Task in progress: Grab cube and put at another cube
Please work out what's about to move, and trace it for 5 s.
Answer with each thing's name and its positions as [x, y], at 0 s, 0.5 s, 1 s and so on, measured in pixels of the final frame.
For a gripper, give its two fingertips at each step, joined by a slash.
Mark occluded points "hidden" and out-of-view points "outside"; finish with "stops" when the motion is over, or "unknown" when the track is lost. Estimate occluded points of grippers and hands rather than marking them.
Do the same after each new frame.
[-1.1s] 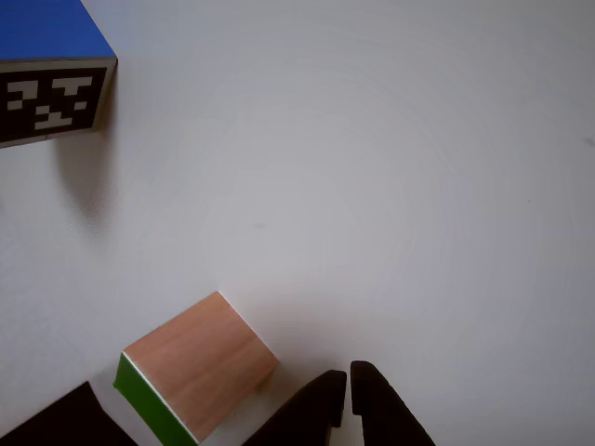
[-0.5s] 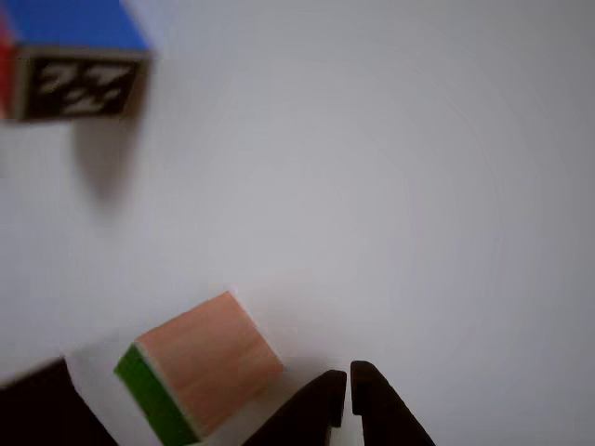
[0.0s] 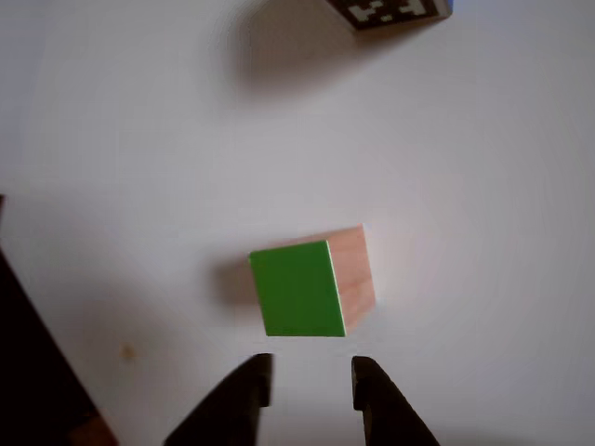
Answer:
wooden block with green top: [313, 283] [273, 284] [238, 287] [246, 314] [256, 347] [252, 363] stops
black robot gripper: [265, 355]/[361, 358] [132, 367]/[361, 358] [105, 370]/[362, 358] [102, 370]/[362, 357] [109, 376]/[364, 358] [121, 385]/[364, 359] stops

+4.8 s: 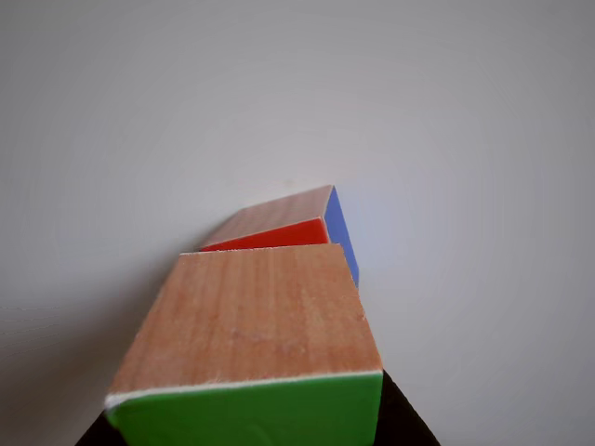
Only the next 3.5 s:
wooden block with green top: [251, 361] [250, 361] [249, 341] [241, 278] [223, 80] [84, 29] [28, 52] hidden
black robot gripper: [123, 385]/[364, 359] [122, 385]/[363, 359] [134, 362]/[362, 357] [116, 366]/[362, 357] [132, 363]/[361, 357] [127, 364]/[359, 358] [236, 358]/[359, 359] [321, 368]/[360, 362]

